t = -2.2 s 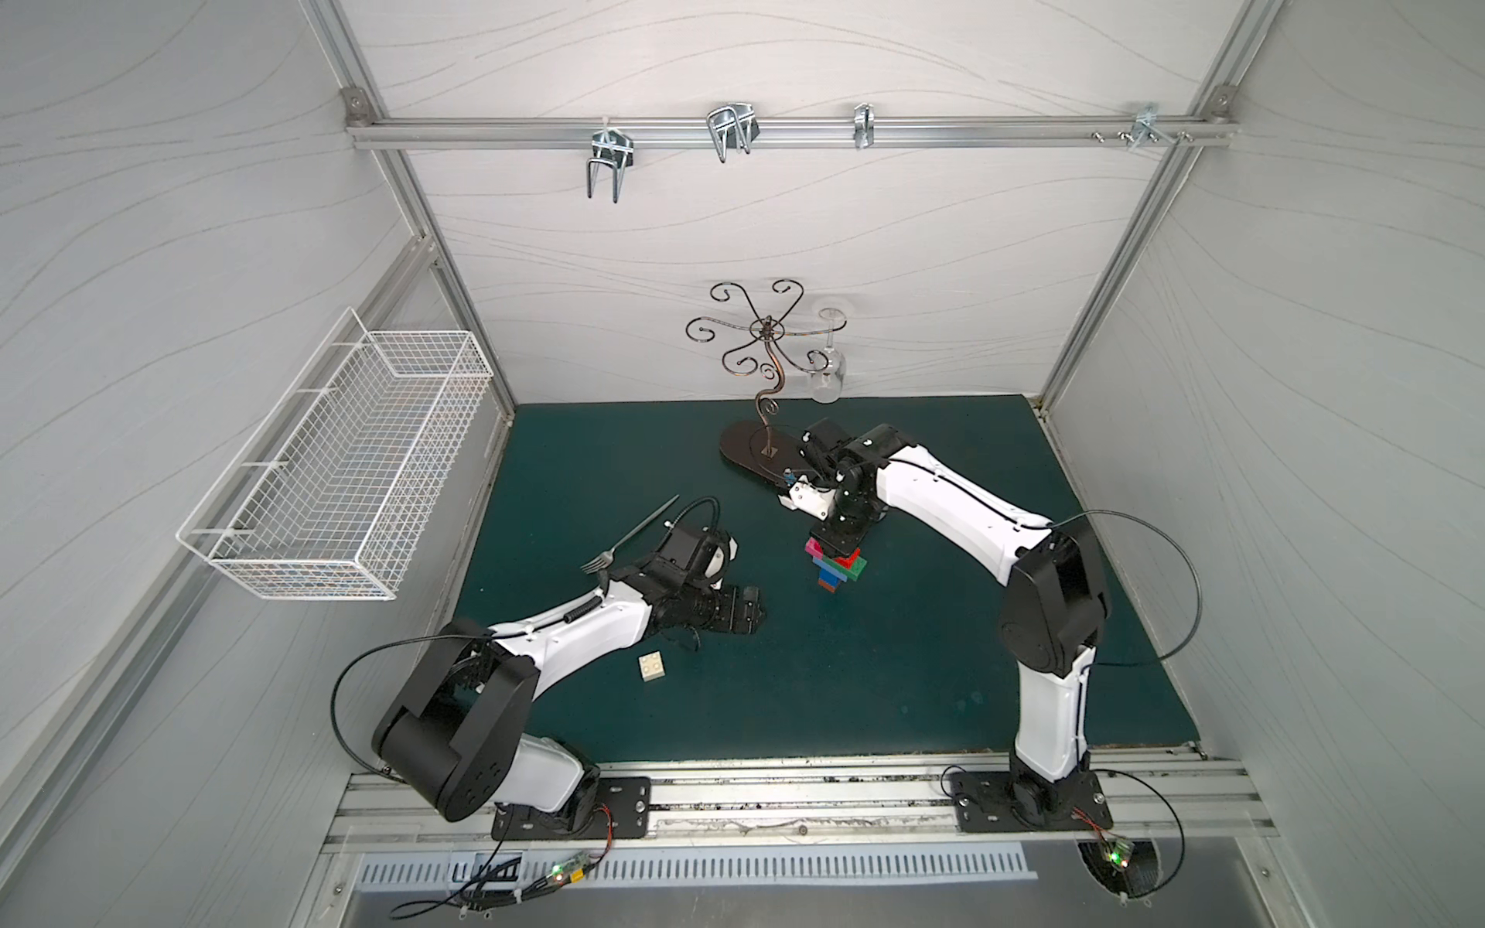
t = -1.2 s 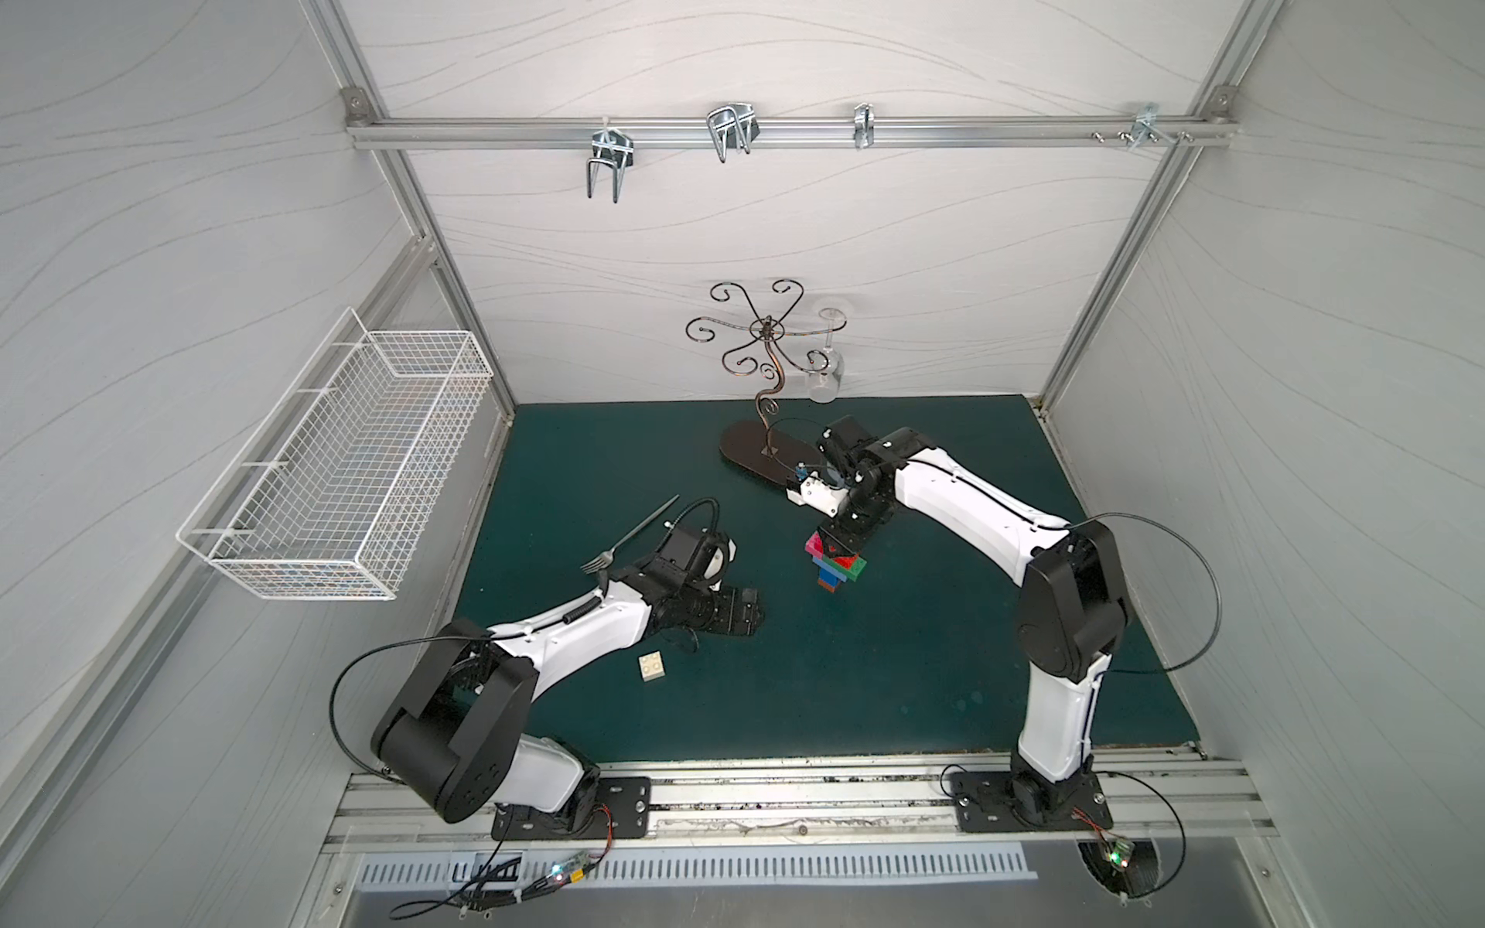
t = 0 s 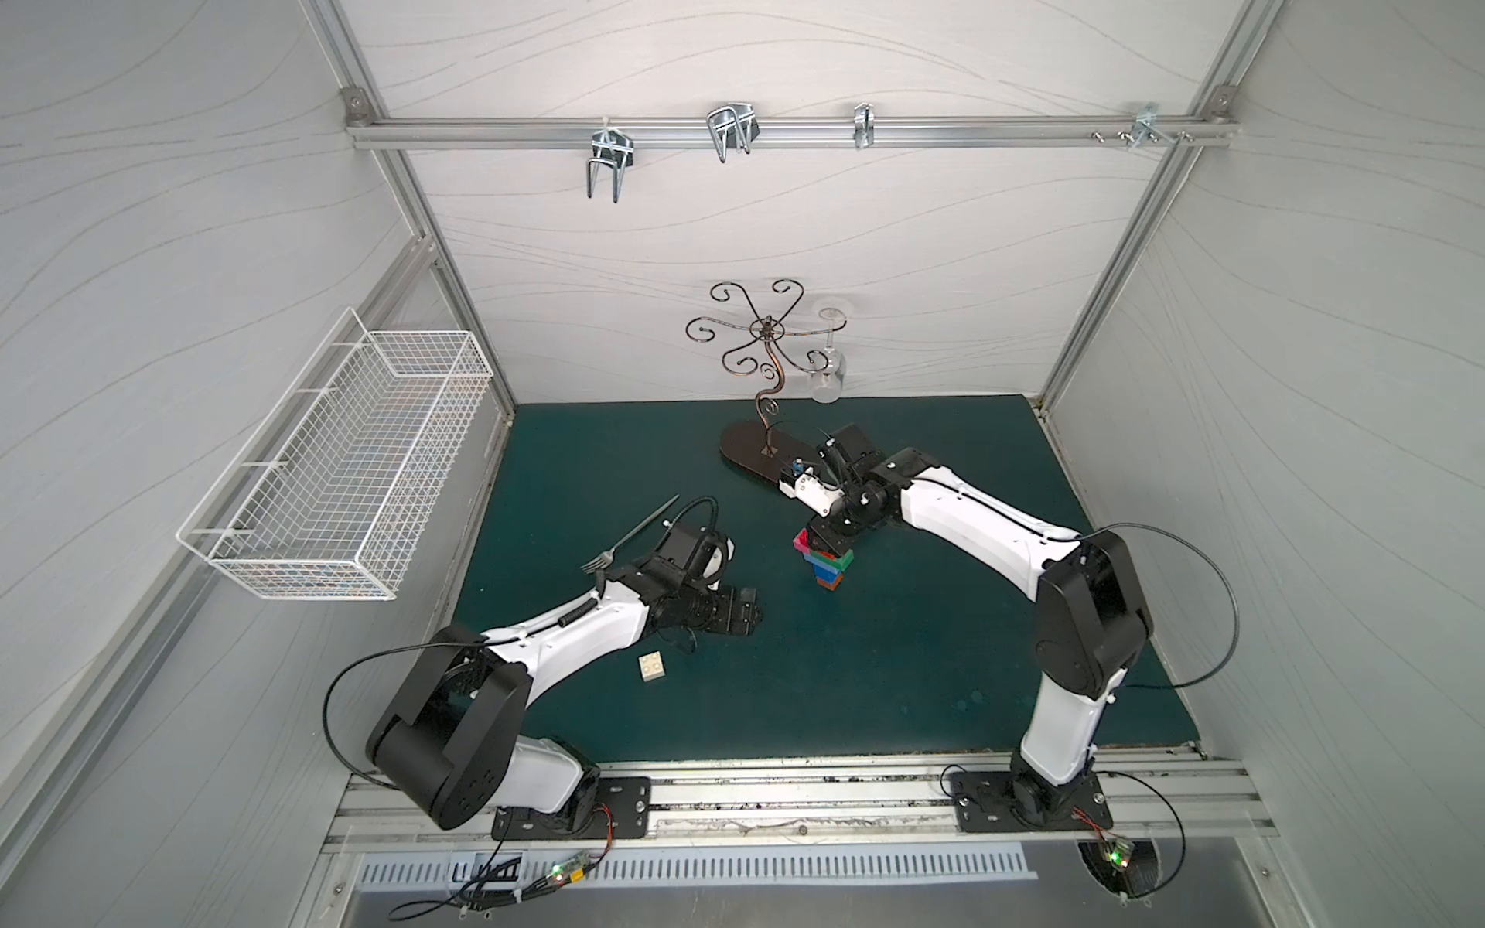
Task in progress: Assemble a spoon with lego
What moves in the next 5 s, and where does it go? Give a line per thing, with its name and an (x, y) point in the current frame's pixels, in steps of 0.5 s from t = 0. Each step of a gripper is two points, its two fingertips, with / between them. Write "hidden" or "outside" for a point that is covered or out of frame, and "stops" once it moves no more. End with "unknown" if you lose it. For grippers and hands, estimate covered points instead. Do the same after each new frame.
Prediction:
cream lego brick: (652, 666) (652, 666) (652, 666) (652, 666) (652, 666) (652, 666) (652, 666) (652, 666) (652, 666) (702, 636) (742, 612)
left gripper: (756, 631)/(759, 599) (756, 631)/(759, 599) (755, 631)/(757, 599) (753, 631)/(755, 599) (751, 631)/(754, 598) (746, 627)/(751, 594) (725, 627)/(713, 602) (688, 659)/(615, 665) (666, 670)/(638, 670) (716, 641)/(688, 641) (743, 610)/(719, 605)
right gripper: (814, 548)/(833, 536) (819, 550)/(838, 538) (823, 561)/(843, 549) (827, 571)/(849, 560) (831, 580)/(854, 568) (833, 580)/(856, 566) (832, 574)/(855, 561) (829, 557)/(849, 547) (821, 548)/(847, 543) (845, 528)/(865, 531) (847, 524)/(865, 535)

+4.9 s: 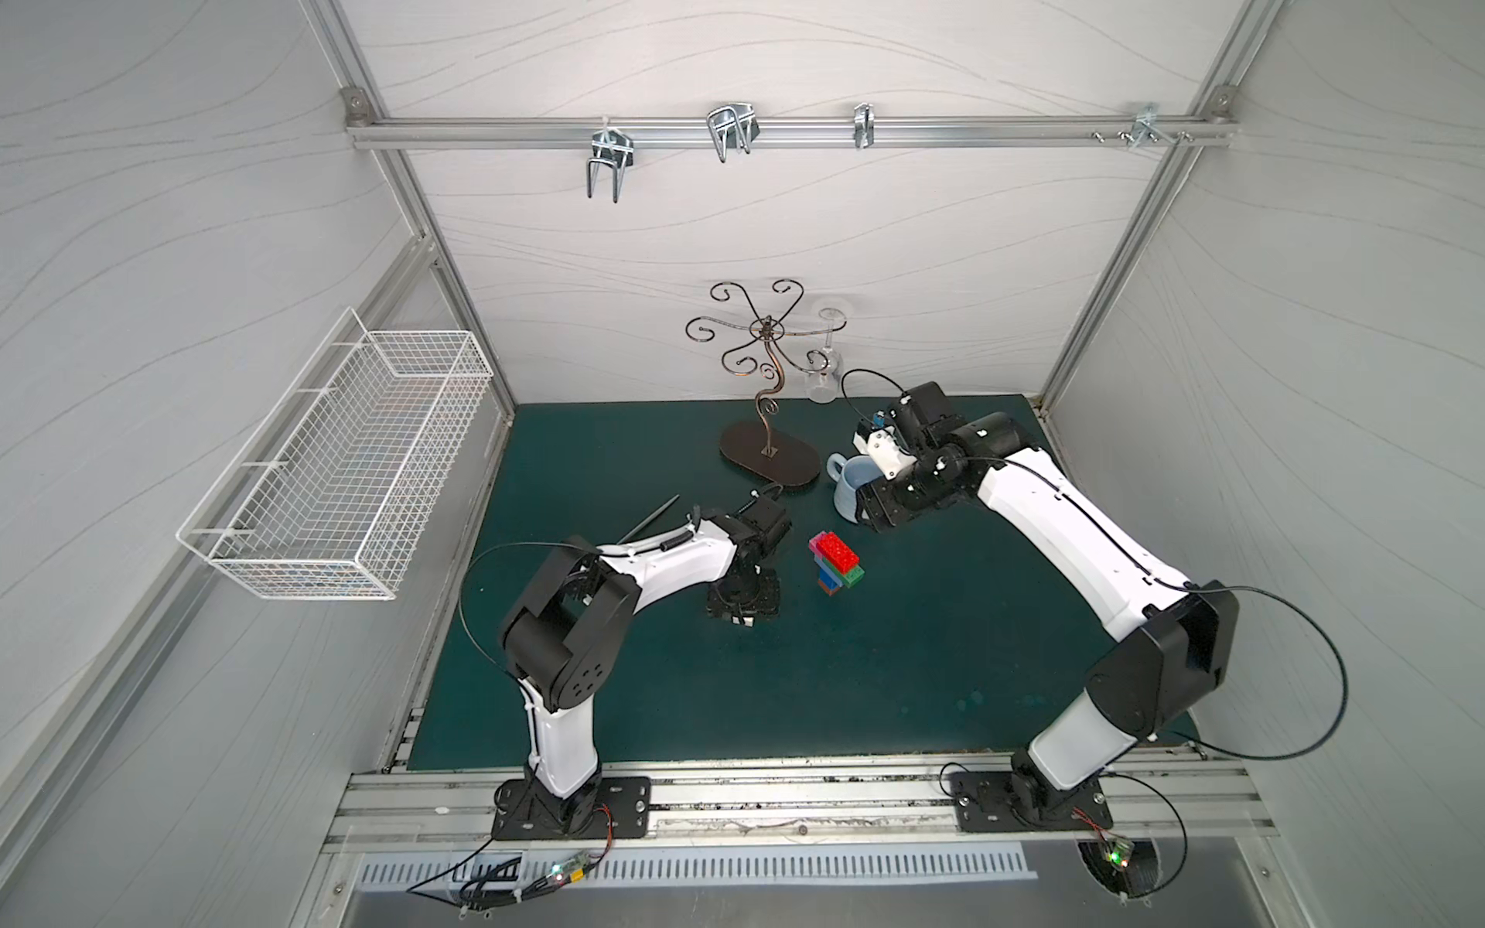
cream lego brick: (742, 612) (742, 612) (742, 612) (742, 612) (742, 612) (778, 585) (845, 534) (838, 548) stops
left gripper: (756, 617)/(729, 617) (687, 582)/(682, 557) (661, 592)/(645, 571) (662, 592)/(646, 571) (665, 592)/(648, 571) (693, 599)/(682, 575) (742, 612)/(742, 582) stops
right gripper: (863, 513)/(879, 522) (782, 571)/(810, 587) (733, 622)/(766, 619) (731, 620)/(759, 619) (730, 615)/(756, 616) (766, 583)/(791, 588) (833, 529)/(856, 538) (826, 543)/(849, 552) stops

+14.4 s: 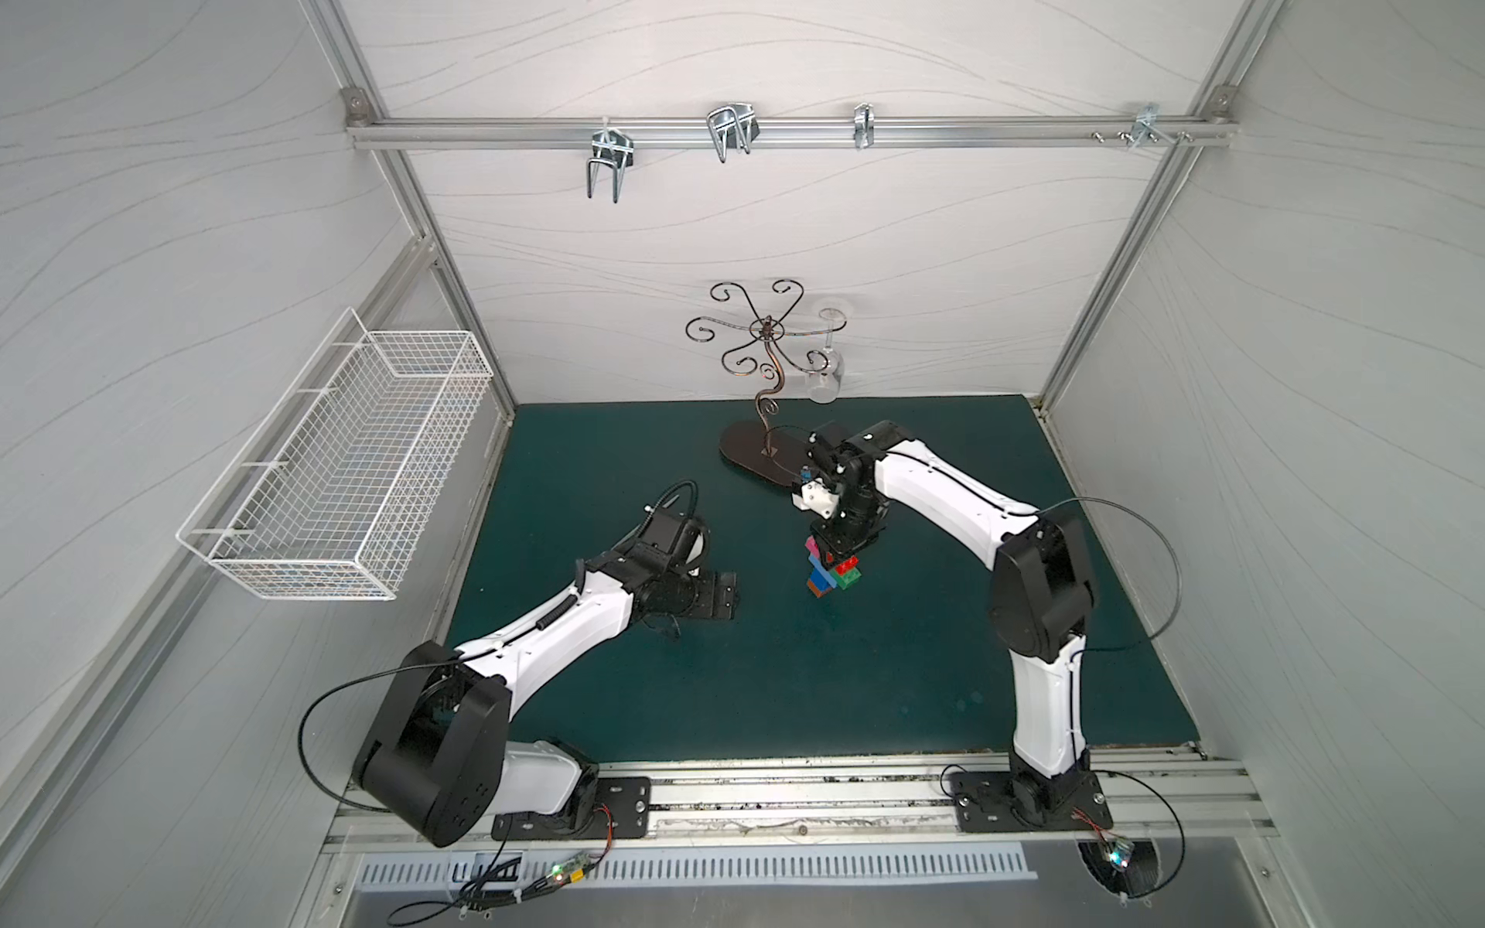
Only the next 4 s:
red lego brick: (838, 557) (781, 557) (736, 561) (729, 571) (729, 580) (734, 576) (739, 573) (742, 568) (740, 561)
cream lego brick: (840, 554) (789, 553) (747, 557) (742, 566) (738, 571) (742, 566) (747, 562) stops
multicoloured lego stack: (828, 568) (759, 565) (708, 568) (703, 580) (701, 587) (707, 587) (713, 587) (722, 588) (733, 591)
left gripper: (736, 615)/(738, 585) (716, 582)/(715, 550) (698, 571)/(698, 541) (698, 573)/(698, 543) (701, 573)/(701, 545) (703, 575)/(712, 549) (706, 577)/(724, 552) (690, 577)/(705, 551) (647, 576)/(642, 542)
right gripper: (828, 566)/(847, 552) (782, 566)/(786, 546) (745, 568)/(740, 548) (736, 580)/(733, 559) (740, 587)/(736, 561) (758, 567)/(757, 543) (776, 548)/(778, 524) (823, 542)/(827, 517) (914, 558)/(917, 527)

